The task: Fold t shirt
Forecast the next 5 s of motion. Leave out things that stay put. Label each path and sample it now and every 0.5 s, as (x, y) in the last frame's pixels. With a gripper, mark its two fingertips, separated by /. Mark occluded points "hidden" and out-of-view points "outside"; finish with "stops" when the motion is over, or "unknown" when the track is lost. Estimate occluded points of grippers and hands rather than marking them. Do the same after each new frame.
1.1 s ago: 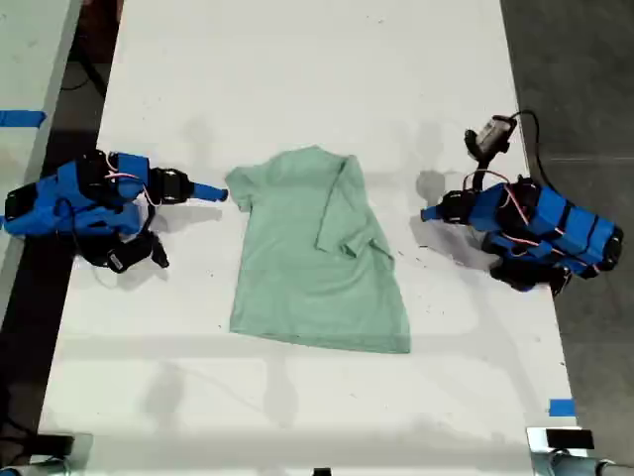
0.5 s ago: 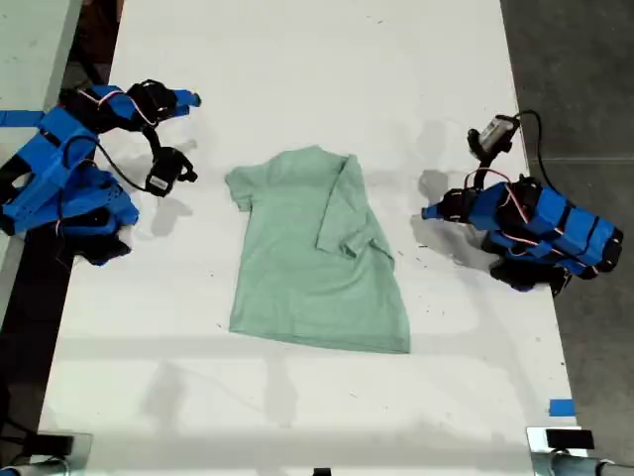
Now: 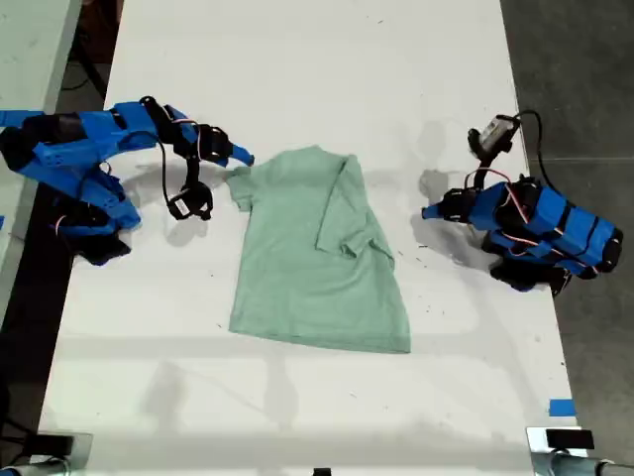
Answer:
robot's left gripper: (245, 145)/(259, 145) (262, 165)/(263, 165) (306, 161)/(306, 161) (340, 203)/(351, 205) (285, 101)/(286, 101) (210, 122)/(210, 122) (205, 125)/(205, 125) stops

